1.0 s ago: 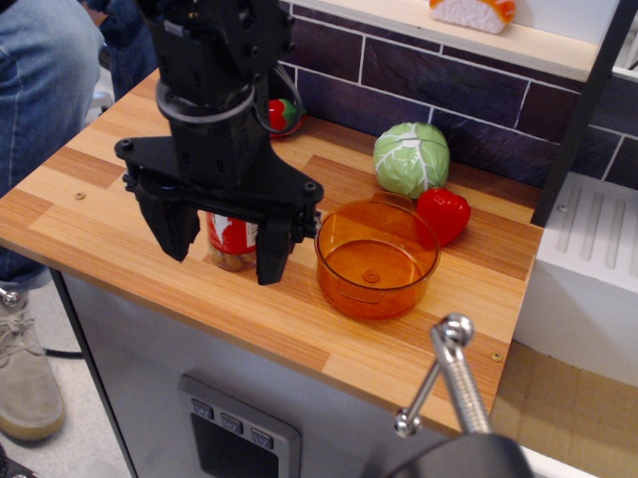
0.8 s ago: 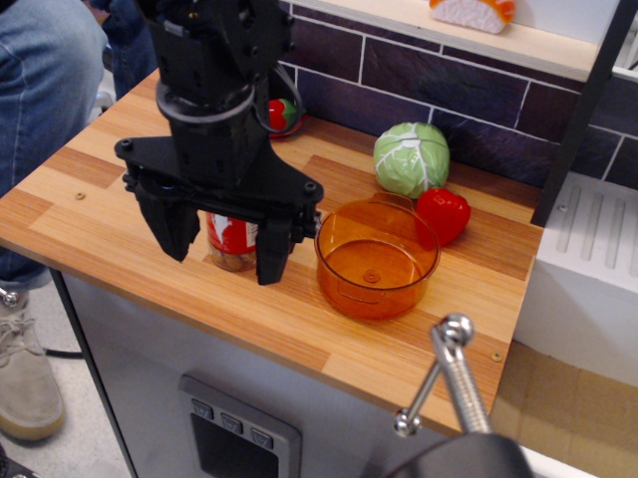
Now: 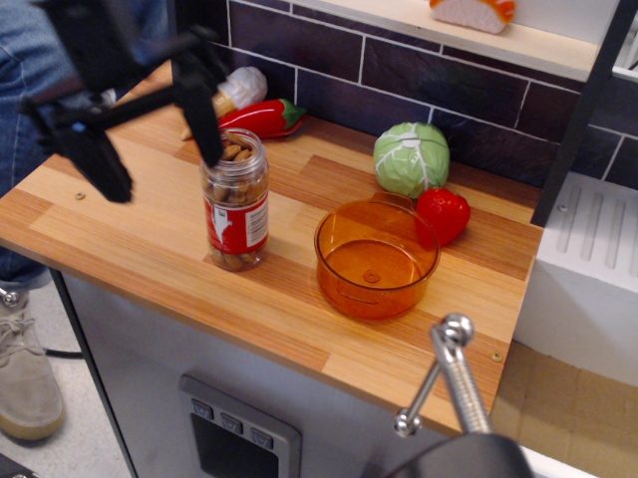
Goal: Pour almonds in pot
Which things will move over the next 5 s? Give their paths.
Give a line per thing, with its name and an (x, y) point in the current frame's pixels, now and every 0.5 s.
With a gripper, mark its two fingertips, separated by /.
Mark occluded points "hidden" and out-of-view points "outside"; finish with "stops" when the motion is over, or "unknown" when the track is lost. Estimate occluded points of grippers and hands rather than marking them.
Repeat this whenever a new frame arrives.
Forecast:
clear almond jar with red label: (236, 201) (236, 201) (236, 201) (236, 201) (246, 220) (263, 223) (276, 134) (330, 125) (355, 127) (357, 135) (359, 142)
brown almonds: (234, 159) (234, 159) (234, 159) (234, 159) (245, 176) (262, 180) (281, 96) (349, 111) (387, 132) (385, 191) (384, 249)
black robot gripper: (122, 199)/(213, 163) (111, 182)/(186, 137) (113, 185)/(171, 141) (165, 212)/(220, 168) (207, 248)/(263, 202) (228, 253)/(279, 210) (240, 166)/(289, 126) (291, 151)/(334, 113) (317, 147)/(359, 110) (320, 142)/(362, 106) (324, 136)/(365, 103)

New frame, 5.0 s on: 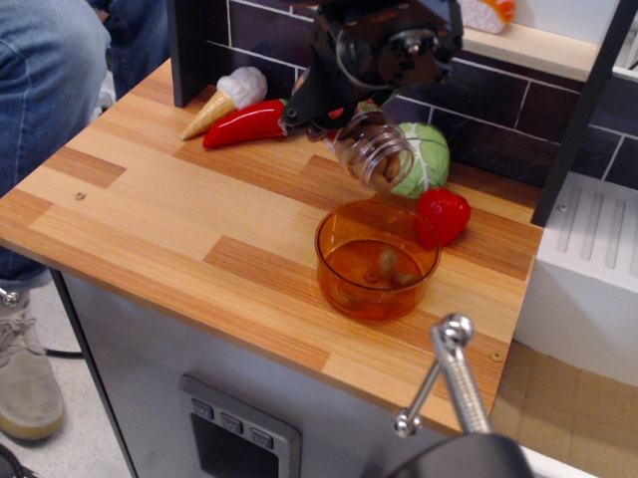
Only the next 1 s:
clear almond jar with red label: (359, 142) (354, 151) (350, 159)
brown almonds: (384, 249) (381, 262) (378, 275)
black robot gripper: (324, 136)/(365, 103) (322, 144)/(363, 110) (321, 151)/(362, 117)

